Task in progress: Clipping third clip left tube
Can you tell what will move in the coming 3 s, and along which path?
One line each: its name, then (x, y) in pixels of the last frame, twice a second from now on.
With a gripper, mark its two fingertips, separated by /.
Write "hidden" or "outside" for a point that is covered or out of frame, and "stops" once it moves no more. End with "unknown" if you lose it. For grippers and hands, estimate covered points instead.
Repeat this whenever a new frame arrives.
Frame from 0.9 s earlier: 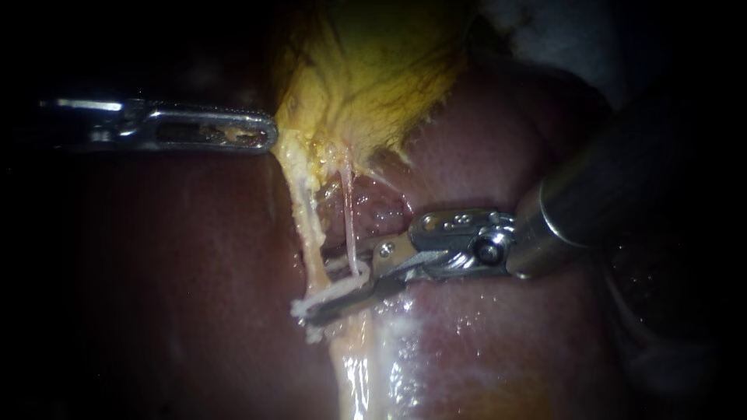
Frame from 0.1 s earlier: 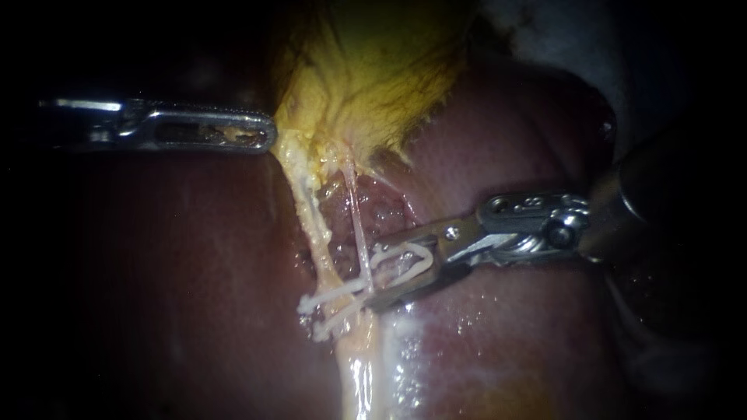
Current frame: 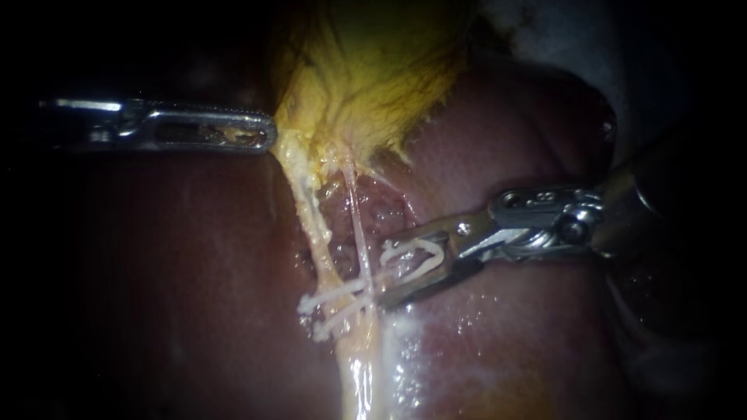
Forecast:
white surgical clip: (411, 262) (412, 257) (378, 260) (373, 264) (340, 270) (313, 255) (300, 238)
right gripper: (384, 244)/(378, 303) (373, 239)/(388, 300) (340, 243)/(353, 303) (340, 250)/(348, 301) (306, 257)/(312, 308) (279, 245)/(285, 286) (266, 233)/(270, 267)

